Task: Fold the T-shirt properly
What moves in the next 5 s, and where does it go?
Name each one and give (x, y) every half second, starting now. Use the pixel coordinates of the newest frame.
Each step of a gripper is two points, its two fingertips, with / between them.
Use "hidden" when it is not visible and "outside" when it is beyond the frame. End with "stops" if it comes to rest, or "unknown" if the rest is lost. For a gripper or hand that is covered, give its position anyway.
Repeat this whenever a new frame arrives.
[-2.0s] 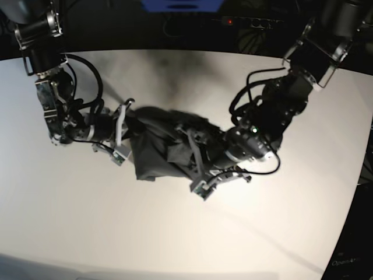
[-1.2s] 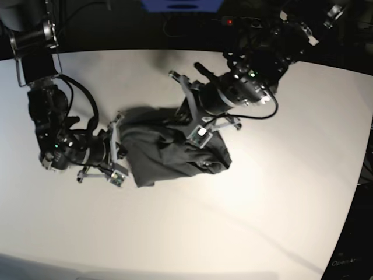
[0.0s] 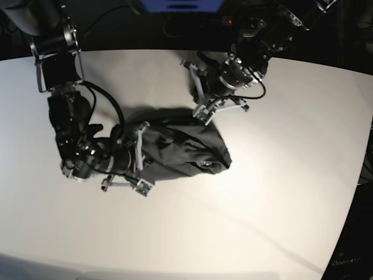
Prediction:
robot's left gripper: (197, 103)/(197, 103) (201, 115)/(200, 114) (198, 122)/(197, 122) (197, 124)/(197, 124) (198, 124)/(197, 124) (195, 116)/(194, 116) (175, 126)/(174, 125) (195, 151)/(194, 150) (202, 145)/(201, 145) (202, 145)/(201, 145) (202, 141)/(201, 141)
robot's right gripper: (152, 158)/(152, 158) (165, 154)/(164, 154) (154, 152)/(154, 153) (170, 147)/(170, 147) (193, 128)/(193, 128) (192, 127)/(192, 127) (172, 131)/(172, 131) (148, 156)/(148, 156) (139, 170)/(139, 171) (152, 192)/(152, 192) (159, 187)/(159, 187)

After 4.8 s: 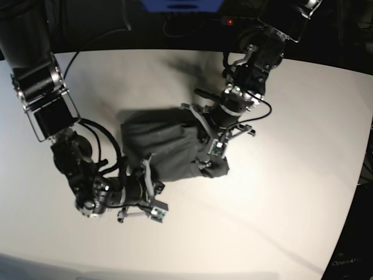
dark grey T-shirt: (171, 146) (169, 145) (166, 143) (149, 140) (135, 141) (124, 143) (123, 144) (122, 144) (123, 144) (128, 143) (138, 140)
robot's left gripper: (202, 142)/(201, 142) (204, 142)/(203, 141) (211, 165)/(210, 165) (181, 182)/(180, 182) (193, 169)/(192, 169) (187, 141)/(186, 141) (165, 138)/(164, 138) (168, 160)/(167, 160) (165, 172)/(164, 171) (168, 178)/(167, 178) (166, 204)/(165, 204)
robot's right gripper: (161, 185)/(161, 185) (156, 179)/(156, 179) (141, 165)/(141, 165) (124, 157)/(124, 158) (109, 161)/(109, 161) (97, 178)/(97, 178) (71, 165)/(71, 165) (61, 169)/(61, 169) (69, 151)/(69, 152) (99, 131)/(99, 131) (106, 96)/(106, 96)

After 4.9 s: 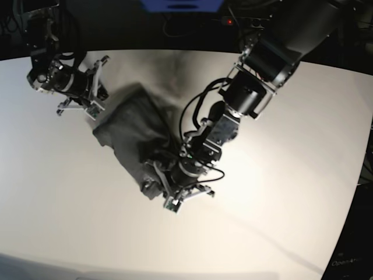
dark grey T-shirt: (138, 140) (138, 140) (138, 140) (136, 140) (133, 139) (133, 139) (134, 139) (138, 138) (146, 138) stops
robot's left gripper: (167, 197)/(166, 196) (183, 187)/(182, 187) (191, 160)/(191, 160) (182, 175)/(181, 175) (162, 180)/(162, 179) (172, 182)/(171, 182) (172, 182)/(171, 182) (173, 185)/(173, 185) (175, 204)/(174, 203) (175, 215)/(174, 215) (209, 178)/(208, 178)
robot's right gripper: (106, 97)/(106, 97) (82, 113)/(82, 113) (54, 130)/(54, 130) (33, 131)/(32, 131) (17, 147)/(17, 147) (50, 154)/(50, 154) (86, 141)/(86, 141) (102, 133)/(102, 133) (107, 108)/(107, 108) (118, 84)/(118, 84) (85, 89)/(85, 89)

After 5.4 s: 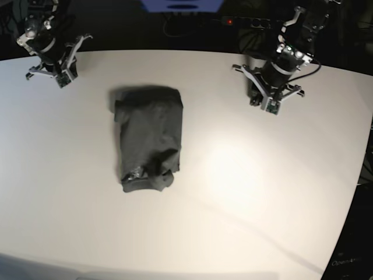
dark grey T-shirt: (149, 138) (149, 138) (149, 138) (149, 138) (149, 138) (149, 138) (150, 138) (152, 139) (158, 140) (148, 142) (154, 137)
robot's left gripper: (252, 107)/(252, 107) (253, 78)/(252, 77) (252, 78)/(251, 78) (252, 78)/(252, 77) (252, 78)/(252, 78) (254, 85)/(253, 84) (254, 86)/(253, 86) (254, 85)/(253, 85) (252, 85)/(251, 85) stops
robot's right gripper: (74, 78)/(74, 78) (91, 118)/(91, 118) (122, 163)/(122, 163) (167, 160)/(166, 160) (164, 162)/(164, 162) (157, 173)/(157, 173) (146, 169)/(146, 169) (166, 168)/(166, 168) (183, 156)/(183, 156) (148, 168)/(147, 169) (160, 158)/(160, 158)

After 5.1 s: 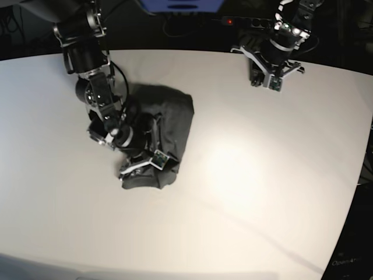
dark grey T-shirt: (156, 136) (162, 132) (167, 129) stops
robot's left gripper: (251, 84)/(250, 84) (251, 84)/(250, 83) (251, 84)/(250, 84) (251, 84)/(250, 84) (246, 79)/(246, 78) (261, 70)/(260, 69) (289, 26)/(288, 26) outside outside (266, 17)/(265, 17) (262, 35)/(261, 34)
robot's right gripper: (165, 155)/(164, 156) (176, 152)/(176, 152) (177, 152)/(177, 152) (167, 171)/(167, 171) (79, 159)/(78, 160) (24, 80)/(24, 80) (30, 16)/(29, 16) outside outside outside (111, 18)/(111, 18)

